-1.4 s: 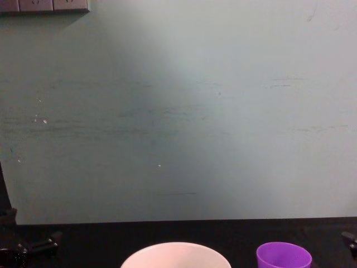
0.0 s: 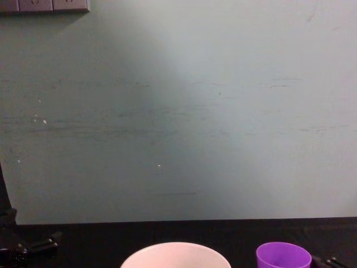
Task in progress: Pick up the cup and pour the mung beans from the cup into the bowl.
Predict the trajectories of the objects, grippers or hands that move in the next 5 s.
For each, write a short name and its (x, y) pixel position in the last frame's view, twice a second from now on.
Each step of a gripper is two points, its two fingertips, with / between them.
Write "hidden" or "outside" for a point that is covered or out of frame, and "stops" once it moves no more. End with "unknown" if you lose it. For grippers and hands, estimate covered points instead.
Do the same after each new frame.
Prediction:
purple plastic cup: (283, 260) (283, 260) (283, 260) (282, 260) (283, 259) (284, 256) (302, 224) (327, 166) (340, 106) (342, 81) (342, 80)
right gripper: (279, 267)/(312, 259) (269, 267)/(303, 254) (259, 267)/(294, 249) (252, 267)/(288, 245) (253, 267)/(287, 247) (256, 262)/(289, 244) (272, 217)/(309, 200) (296, 146)/(338, 135) (311, 83)/(354, 78) (314, 58)/(356, 56) (313, 57)/(356, 54)

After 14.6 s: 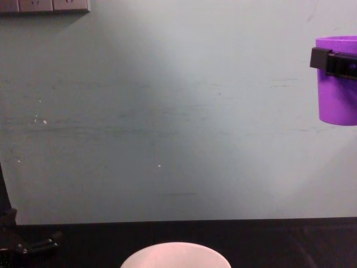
purple plastic cup: (342, 80) (336, 83) (299, 114) (262, 145) (243, 169) (237, 185) (236, 196) (236, 205) (236, 214) (234, 218) (232, 218)
mung beans: hidden hidden hidden hidden hidden (244, 194) (242, 203) (240, 214) (237, 225) (231, 231) (226, 234)
right gripper: (313, 58)/(356, 55) (306, 60)/(350, 57) (269, 95)/(308, 87) (233, 131)/(266, 117) (213, 165)/(239, 141) (211, 197)/(227, 153) (214, 213)/(220, 166) (217, 225)/(216, 179) (220, 238)/(211, 192) (221, 243)/(207, 197) (221, 244)/(203, 199)

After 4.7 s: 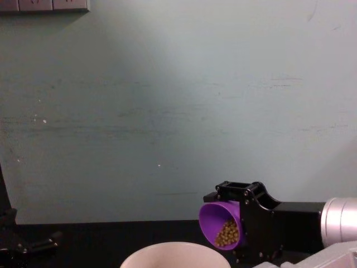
purple plastic cup: (233, 219) (232, 217) (230, 210) (227, 210) (225, 206) (222, 201) (221, 200) (224, 198) (241, 191) (258, 184) (261, 183)
mung beans: (229, 233) (224, 235) (223, 227) (220, 229) (215, 232) (209, 235) hidden hidden hidden hidden hidden
right gripper: (221, 245)/(205, 199) (221, 244)/(202, 199) (219, 236)/(202, 191) (218, 237)/(199, 193) (218, 233)/(195, 193) (218, 228)/(190, 191) (218, 227)/(189, 193) (219, 225)/(193, 191) (226, 210)/(222, 175) (233, 195)/(251, 159) (234, 192)/(256, 156)

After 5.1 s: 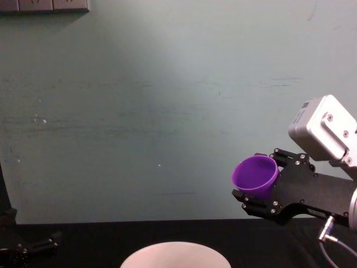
purple plastic cup: (261, 183) (267, 180) (284, 198) (277, 218) (270, 238) (267, 244) (265, 247) (263, 250) (262, 252) stops
right gripper: (234, 193)/(256, 156) (238, 175)/(264, 149) (259, 183)/(294, 171) (253, 204)/(286, 191) (246, 225)/(278, 210) (242, 232)/(275, 217) (240, 237)/(273, 221) (238, 241)/(270, 225) (236, 244)/(269, 225) (235, 243)/(268, 223) (237, 235)/(269, 217)

